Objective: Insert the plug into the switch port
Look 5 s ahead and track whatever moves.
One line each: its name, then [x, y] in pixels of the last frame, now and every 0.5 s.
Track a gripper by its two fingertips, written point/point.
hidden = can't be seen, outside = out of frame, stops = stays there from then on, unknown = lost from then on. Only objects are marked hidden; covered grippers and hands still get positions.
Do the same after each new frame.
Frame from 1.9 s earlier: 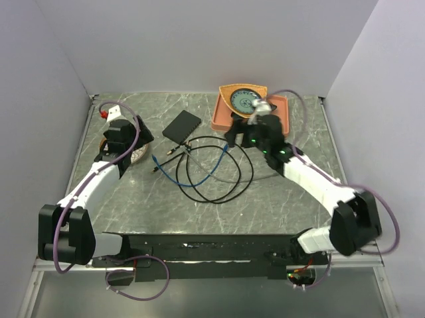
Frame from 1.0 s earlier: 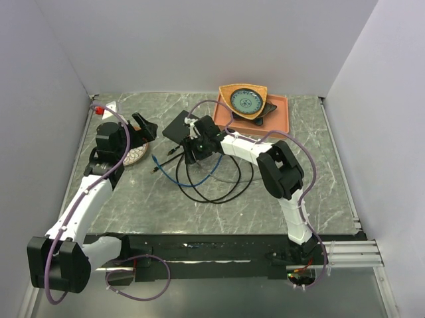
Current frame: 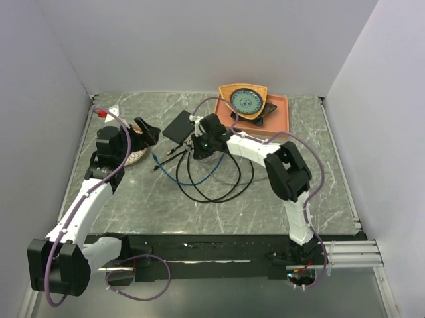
grey ethernet cable: [226, 174] [230, 172] [228, 171] [228, 171] [228, 171] [227, 166] [227, 166] [227, 166] [226, 166] [230, 165] [244, 152]
robot's left gripper: [140, 134]/[158, 129] [159, 134]/[174, 135] [176, 139]/[184, 142] [188, 140]/[192, 142] [195, 141]/[195, 141] [191, 134]/[191, 134] [189, 132]/[189, 132] [190, 132]/[190, 132] [189, 132]/[189, 131] [182, 134]/[193, 130] [174, 131]/[187, 127]
robot's right gripper: [195, 157]/[195, 157] [204, 159]/[204, 159] [204, 158]/[204, 158] [203, 159]/[203, 159] [204, 159]/[204, 159] [201, 154]/[213, 139] [192, 151]/[205, 140] [190, 144]/[196, 139] [192, 140]/[192, 140] [201, 142]/[201, 142] [249, 116]/[249, 116]

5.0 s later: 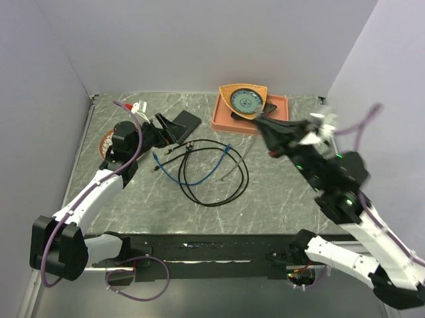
black network switch: [182, 127] [182, 127] [182, 127] [182, 127] [181, 134] [180, 145] [181, 148] stops
grey ethernet cable: [245, 150] [279, 160] [265, 175] [261, 181] [258, 185] [254, 190] [255, 191] [256, 192] [256, 192] [260, 191] [268, 194]
blue ethernet cable: [193, 170] [193, 170] [193, 170] [193, 170] [193, 172] [193, 177] [194, 180] [194, 181] [194, 181] [200, 183] [221, 191]
looped black cables: [209, 172] [209, 172] [209, 172] [209, 172] [209, 174] [213, 180] [215, 183] [216, 184] [216, 184] [223, 186] [249, 195]
robot's left gripper: [174, 132]/[187, 127] [170, 128]/[187, 123] [173, 109]/[191, 105] [176, 114]/[194, 111] [177, 120]/[195, 118] [176, 133]/[194, 131] [172, 139]/[192, 136] [172, 162]/[192, 161] [170, 169]/[190, 167] [182, 170]/[201, 170] [223, 175]/[239, 175]
robot's right gripper: [255, 115]/[255, 115] [280, 122]/[280, 122] [254, 141]/[254, 141] [243, 150]/[243, 150] [236, 156]/[236, 156] [231, 163]/[231, 163] [231, 165]/[231, 165] [234, 164]/[234, 164] [235, 164]/[235, 164] [240, 163]/[240, 163] [246, 162]/[246, 162]

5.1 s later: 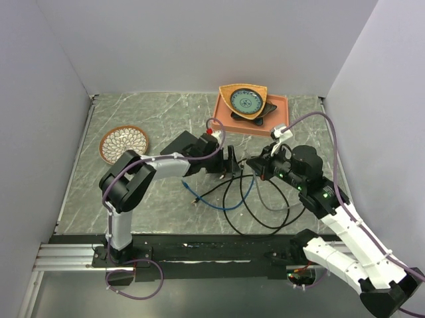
grey ethernet cable: [270, 194] [265, 190] [252, 184] [238, 183] [235, 186] stops
robot's left gripper: [222, 170]/[239, 169] [185, 120]/[204, 116] [159, 134]/[176, 128] [167, 145]/[182, 139] stops
robot's right gripper: [248, 160]/[248, 160] [241, 156]/[241, 156] [217, 149]/[217, 149] [199, 163]/[199, 163] [193, 170]/[193, 170] [194, 170]/[194, 170] [195, 170]/[195, 170] [192, 169]/[192, 169] stops

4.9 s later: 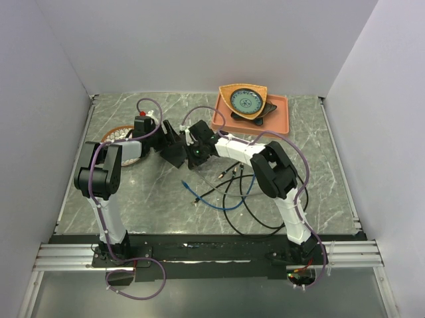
robot's right gripper: [190, 167]/[190, 167] [190, 168]/[190, 168] [190, 166]/[190, 166] [190, 165]/[190, 165] [191, 164]/[191, 164] [189, 162]/[189, 162] [189, 162]/[189, 162] [190, 163]/[190, 163] [190, 164]/[190, 164] [191, 166]/[192, 166] [188, 168]/[203, 160]

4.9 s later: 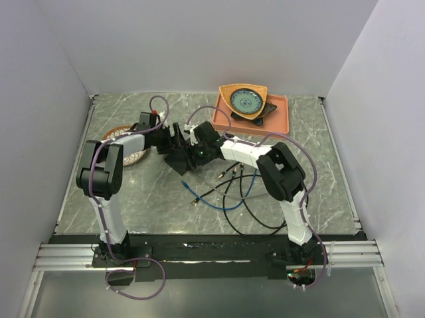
blue ethernet cable: [227, 193] [227, 193] [228, 193] [228, 193] [228, 192] [226, 188] [234, 171] [255, 160] [246, 168] [255, 184] [256, 190]
robot's left gripper: [174, 151]/[188, 147] [164, 134]/[180, 128] [153, 124]/[169, 117] [145, 122]/[161, 114] [145, 123]/[161, 115] [144, 125]/[161, 116] [147, 128]/[163, 119] [152, 128]/[167, 120] [157, 130]/[171, 122] stops
robot's right gripper: [188, 169]/[199, 163] [193, 163]/[209, 152] [189, 192]/[202, 177] [189, 193]/[198, 183] [192, 194]/[195, 191] [193, 190]/[193, 190] [212, 147]/[212, 147] [270, 142]/[270, 142] [231, 142]/[231, 142] [223, 189]/[227, 185] [217, 185]/[222, 180]

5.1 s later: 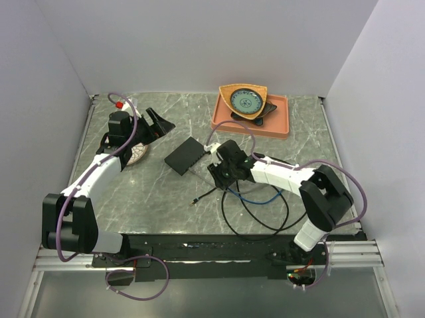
blue ethernet cable: [255, 190] [254, 190] [254, 190] [248, 181] [245, 182] [245, 183] [250, 178] [246, 180] stops
robot's left gripper: [159, 133]/[173, 125] [159, 132]/[174, 124] [159, 131]/[174, 124] [164, 132]/[177, 128] [185, 138]/[193, 141] [199, 142]/[204, 151] [199, 138]/[206, 144] [207, 140]/[213, 144] [210, 144]/[215, 147] [212, 144]/[215, 146] [214, 145]/[214, 145]
robot's right gripper: [217, 185]/[222, 181] [217, 184]/[222, 180] [220, 180]/[220, 180] [217, 160]/[217, 160] [217, 164]/[217, 164] [217, 167]/[217, 167] [224, 156]/[224, 156] [218, 160]/[218, 160] [217, 160]/[217, 160] [218, 158]/[218, 158] [215, 159]/[218, 157]

